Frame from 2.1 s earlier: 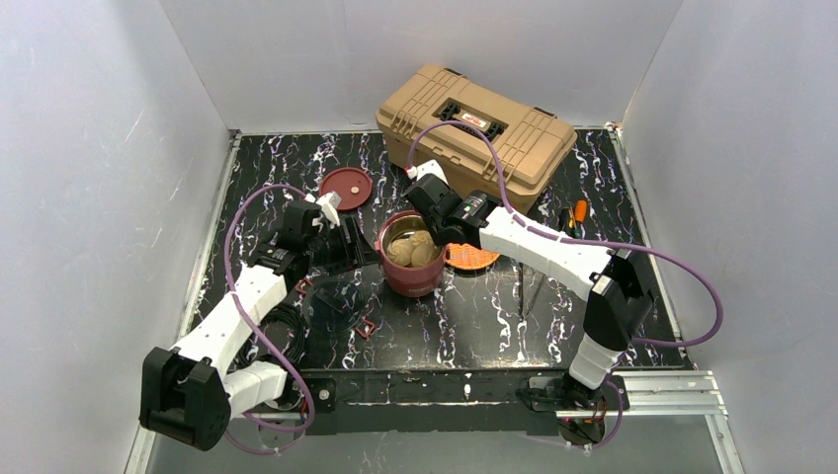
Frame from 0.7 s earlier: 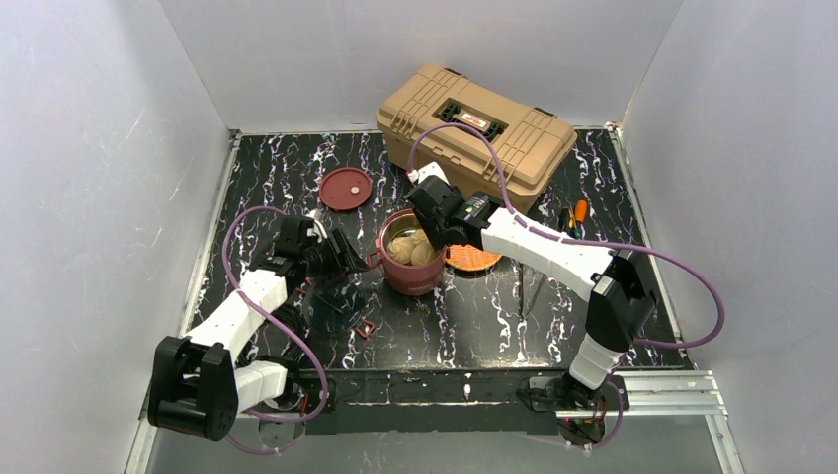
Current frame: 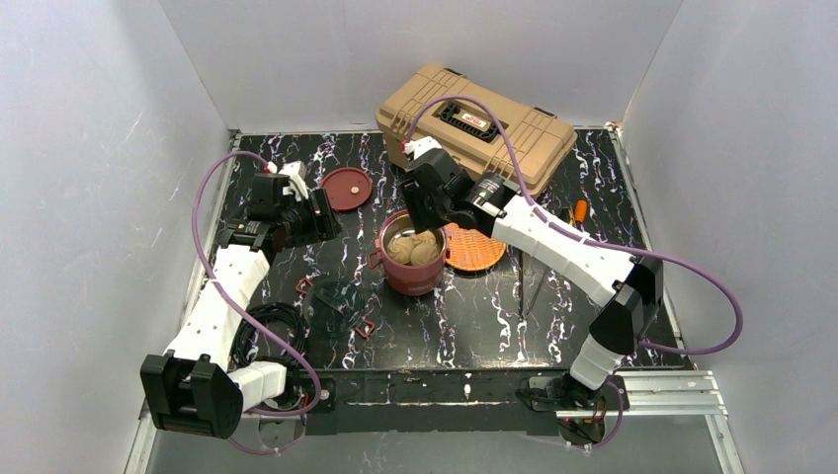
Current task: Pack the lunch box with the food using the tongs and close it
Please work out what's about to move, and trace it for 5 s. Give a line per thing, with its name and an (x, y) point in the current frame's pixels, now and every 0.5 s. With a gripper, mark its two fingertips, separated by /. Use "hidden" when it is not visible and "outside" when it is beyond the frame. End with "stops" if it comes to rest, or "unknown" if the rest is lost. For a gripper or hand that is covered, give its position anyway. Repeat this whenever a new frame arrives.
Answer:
robot's left gripper: (317, 236)/(341, 229) (314, 241)/(338, 235) (314, 241)/(338, 235) (316, 241)/(339, 235) (326, 248)/(347, 241) (351, 259)/(361, 252) (366, 263)/(372, 258) (370, 262)/(376, 259) (377, 259)/(381, 256) stops
robot's right gripper: (413, 221)/(436, 212) (380, 250)/(394, 245) (377, 248)/(389, 244) (375, 240)/(385, 238) (376, 241)/(382, 240) (376, 241)/(382, 240) (375, 240)/(380, 239) (376, 241)/(382, 240) (381, 239)/(386, 238) (383, 238)/(389, 238) (385, 242)/(395, 240)

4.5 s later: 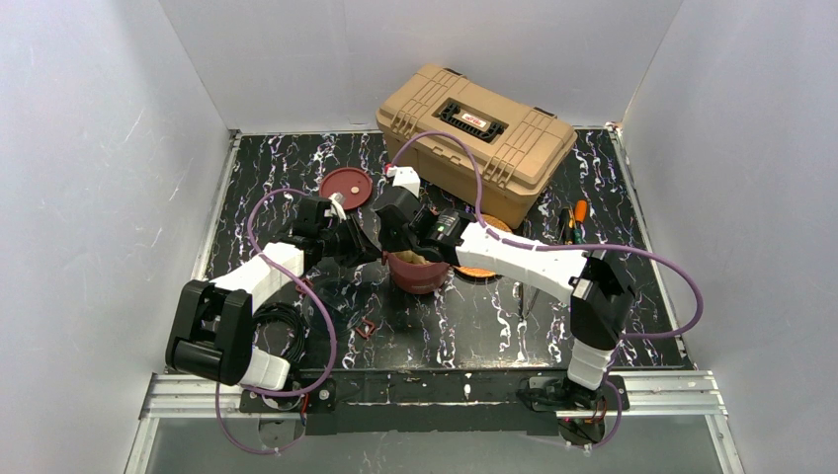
dark red round lunch box: (418, 251) (420, 251) (423, 251) (424, 251) (427, 251) (430, 251) (433, 251) (436, 251) (437, 251) stops
orange woven plate: (479, 246) (483, 248) (486, 249) (488, 250) (491, 253) (498, 254) (503, 255) (505, 256) (507, 258) stops
metal tongs: (532, 271) (532, 271) (532, 271) (535, 274) (544, 277) (547, 278) (554, 279) (559, 280) (562, 282) stops
robot's left gripper: (379, 258)/(383, 256) (382, 260)/(385, 257) (383, 260)/(386, 258) (384, 259)/(387, 257) (390, 254)/(390, 254) (394, 254)/(394, 254) (396, 254)/(396, 254) (399, 254)/(399, 254) stops
robot's right gripper: (383, 238)/(388, 238) (385, 240)/(393, 238) (392, 253)/(400, 250) (393, 252)/(399, 251) (394, 251)/(400, 249) (398, 251)/(404, 249) (401, 251)/(407, 249) (405, 250)/(410, 249) stops

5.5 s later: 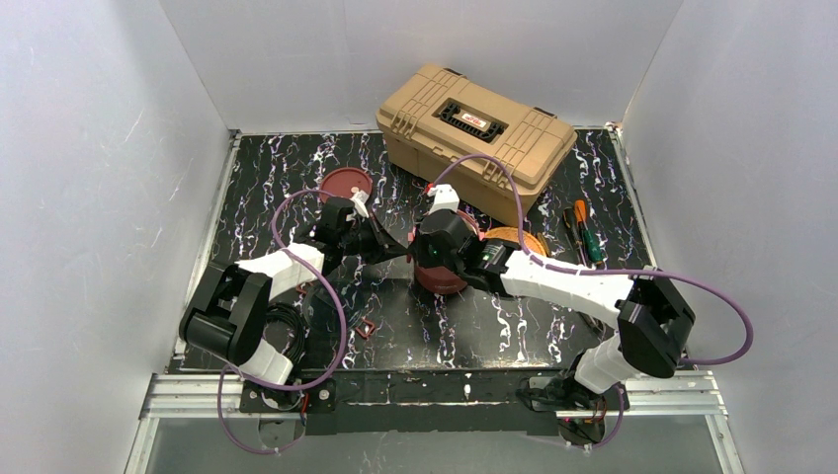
robot's left gripper: (408, 253)/(408, 253) (410, 253)/(410, 253) (412, 253)/(412, 253) (414, 254)/(414, 254) (397, 254)/(399, 253) (376, 256)/(381, 254) (372, 264)/(383, 259) (344, 273)/(366, 262) (323, 297)/(343, 283) (325, 230)/(339, 220) (326, 205)/(335, 199)
robot's right gripper: (411, 248)/(417, 248) (414, 248)/(419, 247) (415, 247)/(420, 247) (418, 247)/(423, 247) (423, 245)/(428, 245) (423, 248)/(429, 247) (419, 249)/(427, 248) (408, 252)/(435, 245) (439, 215)/(475, 210) (490, 201)/(528, 202) (501, 212)/(538, 213)

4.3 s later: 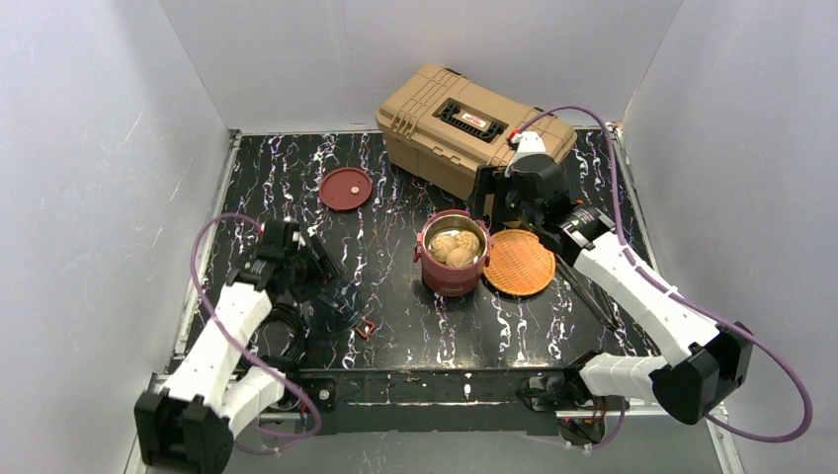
dark red round lid: (346, 189) (347, 190) (349, 190) (349, 194) (360, 193) (402, 179) (442, 222) (454, 234) stops
robot's left gripper: (324, 290)/(343, 276) (323, 205)/(334, 197) (326, 206)/(335, 201) (326, 204)/(327, 203) (320, 204)/(320, 204) (366, 173)/(366, 173) (416, 217)/(416, 217) (430, 225)/(430, 225) stops
robot's right gripper: (468, 199)/(504, 198) (500, 204)/(538, 206) (502, 214)/(538, 216) (503, 220)/(539, 223) (512, 219)/(550, 223) (534, 202)/(576, 209) (529, 203)/(569, 209) (518, 207)/(557, 212) (515, 209)/(554, 214) stops

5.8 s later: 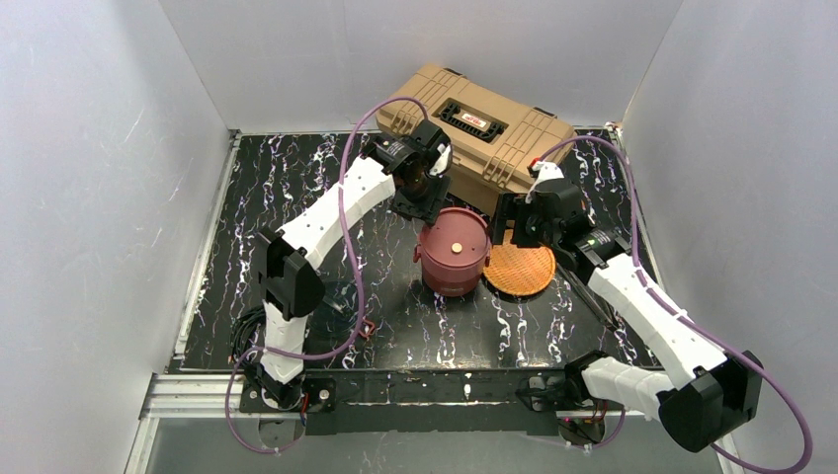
transparent lid with red clips: (335, 305) (335, 305) (335, 305) (335, 305) (335, 305) (335, 305) (333, 303) (326, 299) (318, 290) (317, 277) (319, 274)
robot's left gripper: (415, 221)/(432, 226) (390, 222)/(426, 230) (345, 250)/(380, 245) (325, 286)/(360, 275) (322, 316)/(347, 299) (339, 315)/(349, 303) (338, 301)/(342, 293) (332, 296)/(334, 292) (328, 277)/(328, 277) (327, 257)/(327, 257) (329, 255)/(329, 255)
robot's right gripper: (488, 227)/(523, 229) (480, 236)/(514, 235) (476, 241)/(508, 240) (478, 241)/(511, 240) (479, 242)/(513, 240) (479, 242)/(512, 239) (479, 242)/(512, 239) (478, 241)/(511, 238) (471, 224)/(503, 219) (381, 245)/(409, 227) (331, 274)/(350, 257)

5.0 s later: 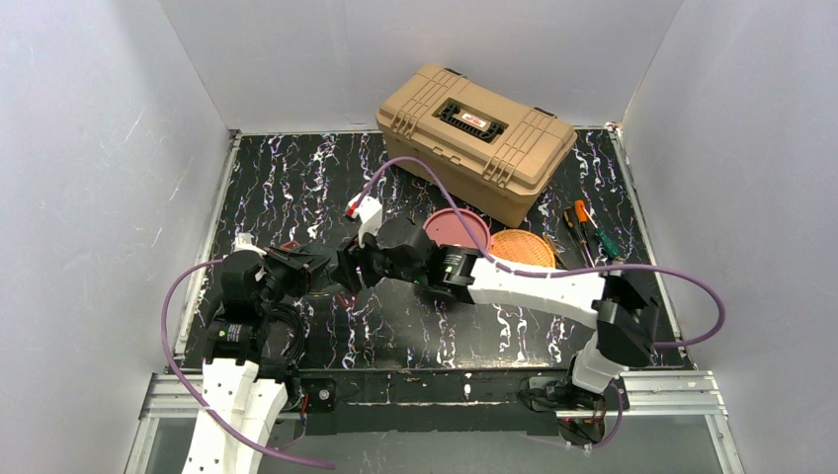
transparent lid with red clips: (319, 274) (318, 274) (321, 270) (360, 238) (421, 220) (447, 219) (451, 227) (454, 234) stops
robot's left gripper: (329, 255)/(329, 255) (328, 256)/(328, 256) (326, 257)/(327, 253) (313, 239)/(330, 221) (344, 236)/(361, 228) (371, 226)/(384, 218) (396, 225)/(408, 216) (414, 219)/(417, 216) (417, 217)/(417, 217) (413, 226)/(413, 226) (413, 228)/(413, 228)
robot's right gripper: (332, 273)/(351, 256) (319, 278)/(335, 263) (323, 271)/(331, 264) (364, 244)/(373, 236) (441, 215)/(447, 204) (472, 226)/(477, 217) (469, 239)/(473, 229) (467, 239)/(470, 229) (466, 239)/(470, 230) (470, 236)/(483, 218) (467, 221)/(495, 202)

